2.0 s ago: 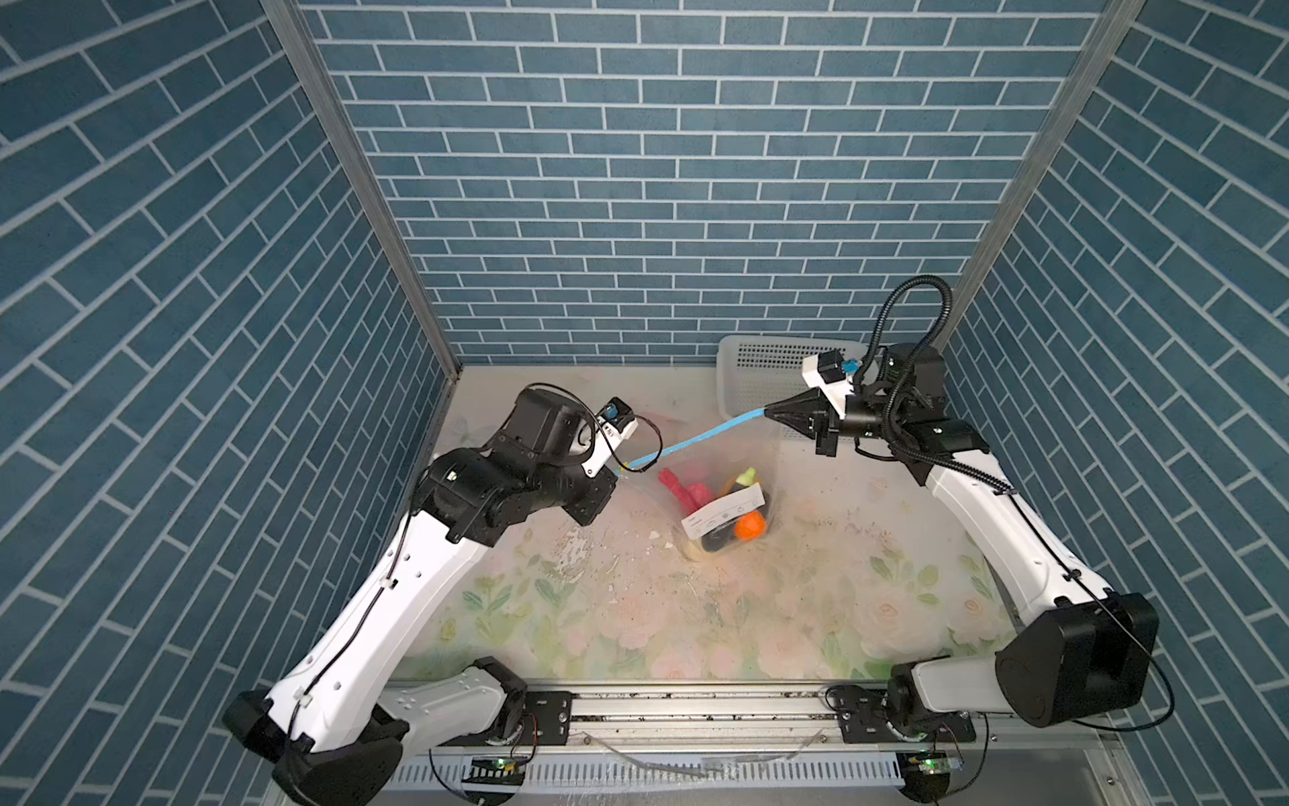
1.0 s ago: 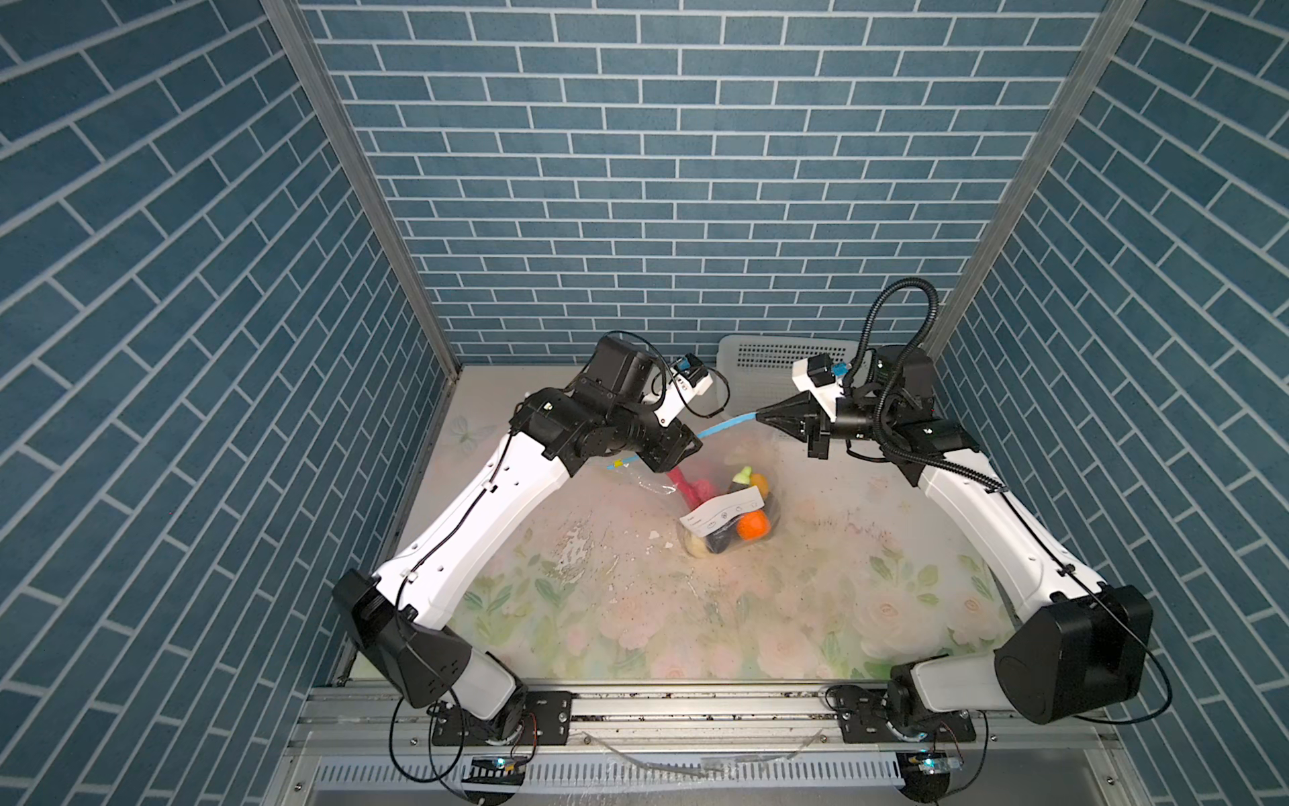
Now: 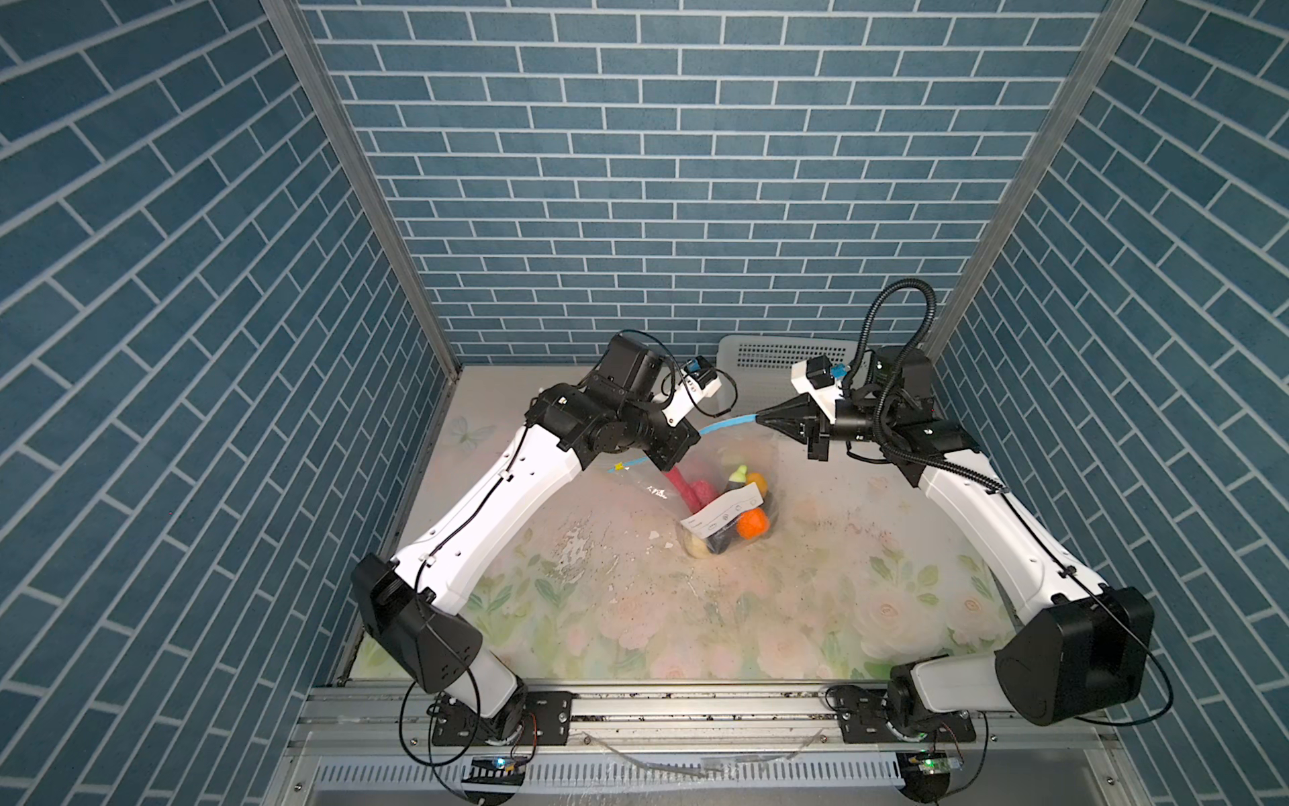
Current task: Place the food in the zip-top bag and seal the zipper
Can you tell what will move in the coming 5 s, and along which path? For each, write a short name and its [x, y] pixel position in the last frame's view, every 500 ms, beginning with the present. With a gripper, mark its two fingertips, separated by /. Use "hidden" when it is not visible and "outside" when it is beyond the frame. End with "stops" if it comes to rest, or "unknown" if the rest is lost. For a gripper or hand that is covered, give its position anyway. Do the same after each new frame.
clear zip-top bag with toy food: [709, 486] [711, 502] [703, 520] [701, 521] [699, 522] [702, 521] [707, 520] [707, 520] [708, 521] [700, 513] [693, 505]
robot's left gripper: [697, 439]/[698, 439] [704, 449]/[704, 449] [705, 467]/[705, 468] [705, 469]/[706, 470] [703, 470]/[704, 471] [657, 458]/[671, 478] [641, 461]/[642, 463] [646, 464]/[647, 466] [644, 457]/[652, 468] [612, 427]/[658, 464] [583, 411]/[640, 432]
robot's right gripper: [756, 418]/[757, 417] [768, 451]/[768, 451] [773, 509]/[776, 491] [759, 490]/[761, 460] [741, 469]/[741, 468] [743, 468]/[743, 467] [745, 468]/[745, 466] [709, 470]/[707, 454] [700, 471]/[700, 470] [693, 460]/[693, 459] [687, 447]/[688, 447]

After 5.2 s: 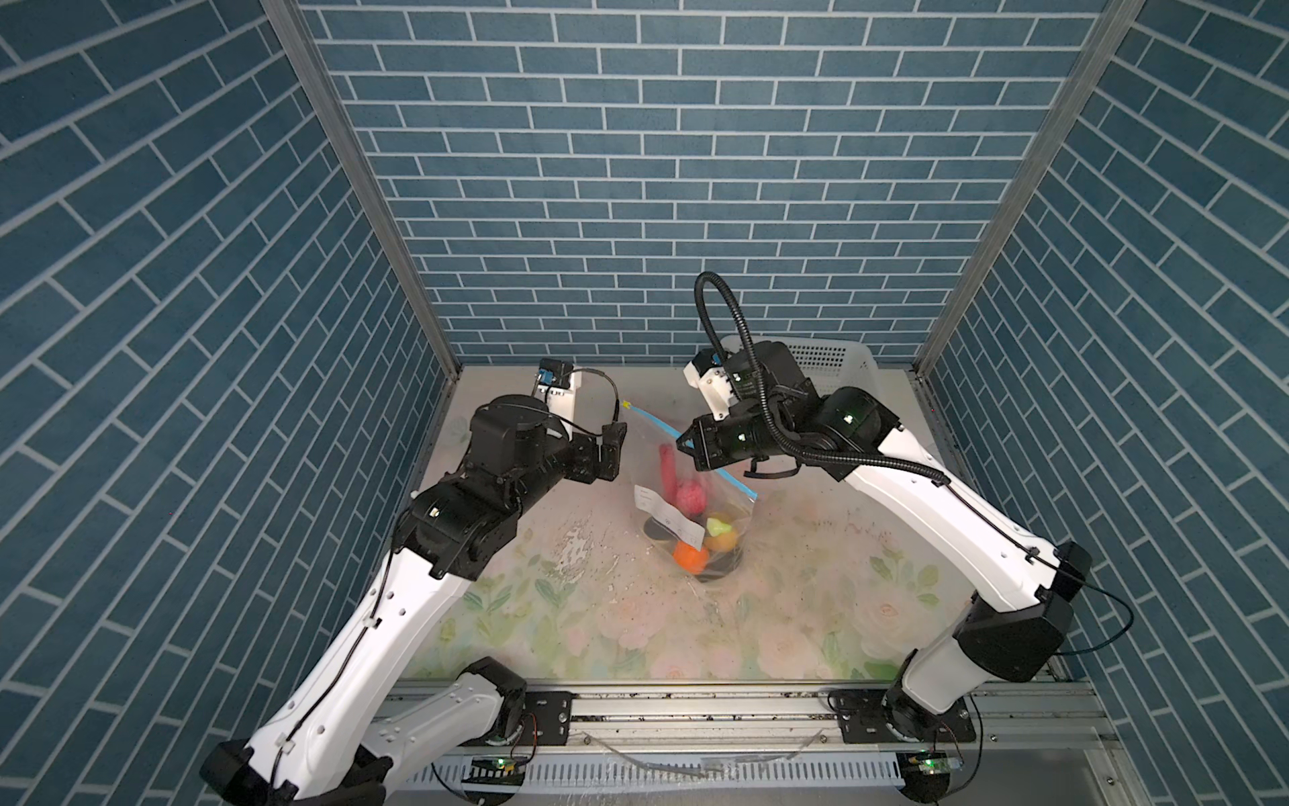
clear zip-top bag with toy food: [691, 502] [633, 499] [576, 496] [645, 520] [692, 534] [699, 540] [707, 543] stops
robot's left gripper: [566, 415]/[625, 427] [531, 440]/[592, 447] [509, 453]/[572, 455] [551, 449]/[609, 451] [576, 476]/[628, 478] [578, 483]/[629, 485] [587, 491]/[635, 494] [657, 528]/[690, 541] [664, 547]/[695, 557] [635, 526]/[679, 541] [547, 475]/[594, 482]
robot's right gripper: [679, 444]/[680, 444] [609, 430]/[610, 430] [576, 429]/[576, 430] [732, 482]/[732, 483] [773, 528]/[773, 529] [770, 537]/[770, 537] [778, 542]/[778, 543] [775, 510]/[792, 526] [779, 494]/[811, 512] [796, 476]/[837, 486] [838, 479]/[891, 480]

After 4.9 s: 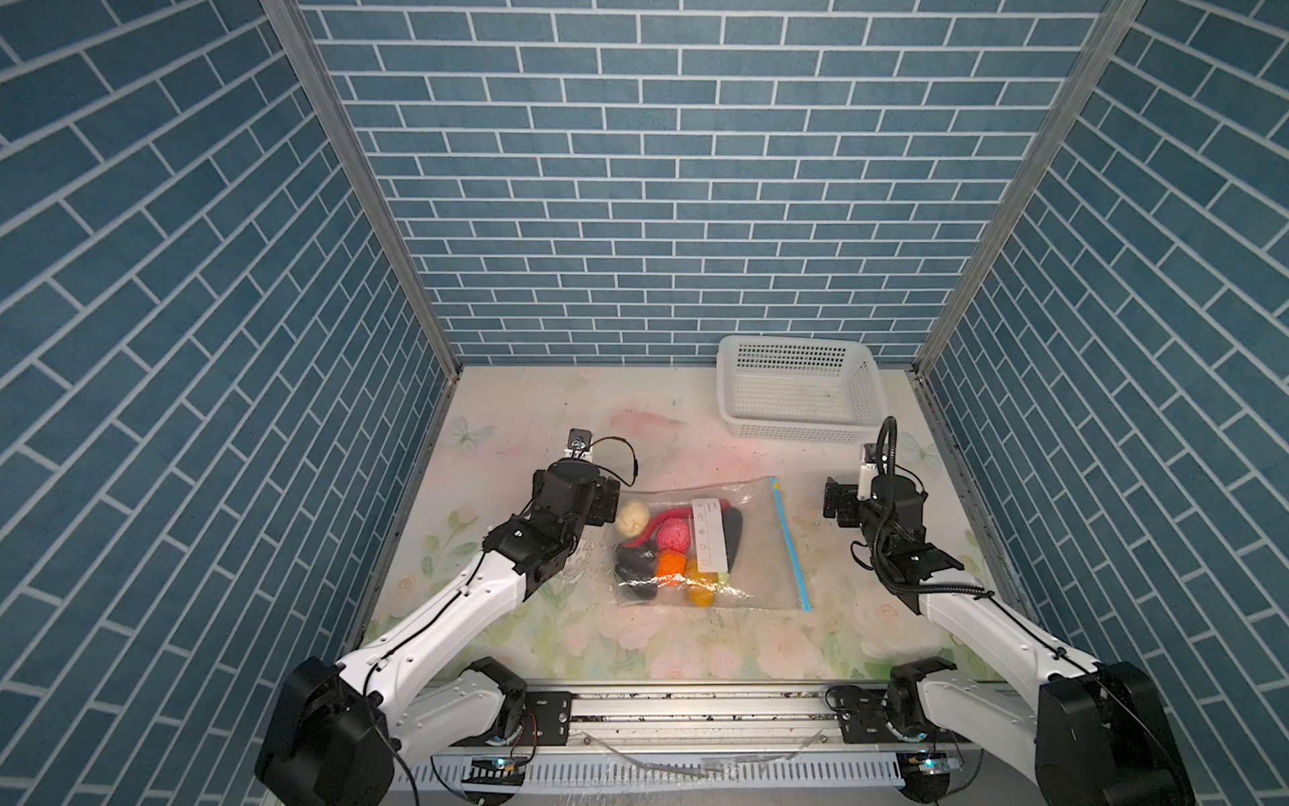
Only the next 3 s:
robot's left gripper: [561, 473]/[609, 481] [501, 484]/[544, 486] [504, 478]/[543, 477] [506, 470]/[549, 470] stops
robot's right gripper: [831, 481]/[882, 482] [856, 481]/[908, 486] [864, 476]/[915, 483] [860, 477]/[909, 483] [854, 478]/[903, 482] stops

